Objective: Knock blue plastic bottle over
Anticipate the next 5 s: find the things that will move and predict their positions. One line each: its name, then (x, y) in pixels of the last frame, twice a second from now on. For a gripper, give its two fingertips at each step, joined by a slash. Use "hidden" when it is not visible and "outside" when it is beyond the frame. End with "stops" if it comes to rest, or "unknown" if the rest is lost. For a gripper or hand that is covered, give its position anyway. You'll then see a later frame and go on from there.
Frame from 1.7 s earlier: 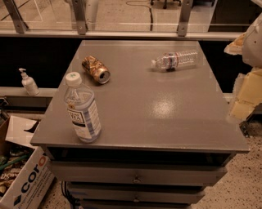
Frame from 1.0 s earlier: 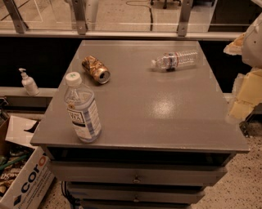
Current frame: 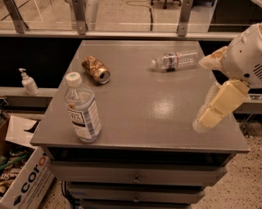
clear plastic bottle with blue and white label: (83, 109) (83, 109) (83, 109) (83, 109) (83, 109) (83, 109) (83, 109) (83, 109) (82, 107) (84, 105) (102, 96)
robot gripper with yellow padded fingers: (196, 128)/(200, 63) (175, 131)/(181, 66) (158, 132)/(168, 69) (146, 135)/(158, 73) (136, 139)/(152, 78) (113, 136)/(135, 76) (91, 136)/(117, 75) (78, 140)/(102, 79) (73, 134)/(91, 87) (73, 124)/(87, 93) (90, 113)/(104, 89)

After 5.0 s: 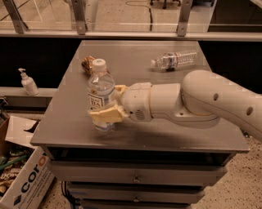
clear plastic bottle with blue and white label: (102, 96) (127, 87) (142, 84) (154, 86) (163, 90) (172, 92) (172, 94) (170, 97) (165, 102) (159, 106) (153, 111)
robot gripper with yellow padded fingers: (90, 113)/(104, 89) (114, 103)/(129, 79) (132, 102)/(144, 77) (146, 104)/(154, 79) (157, 108)/(163, 82) (168, 109)/(170, 82) (172, 112)/(171, 84) (172, 116)/(167, 86) (170, 119)/(160, 90) (167, 123)/(153, 94) (163, 125)/(147, 98)

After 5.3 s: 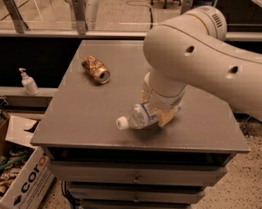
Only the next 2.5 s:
clear plastic bottle with blue and white label: (151, 112) (148, 113) (146, 112) (142, 115) stops
robot gripper with yellow padded fingers: (160, 126)/(144, 100) (159, 126)/(141, 100) (158, 126)/(138, 99) (168, 134)/(130, 91) (176, 135)/(138, 82) (181, 133)/(147, 76)

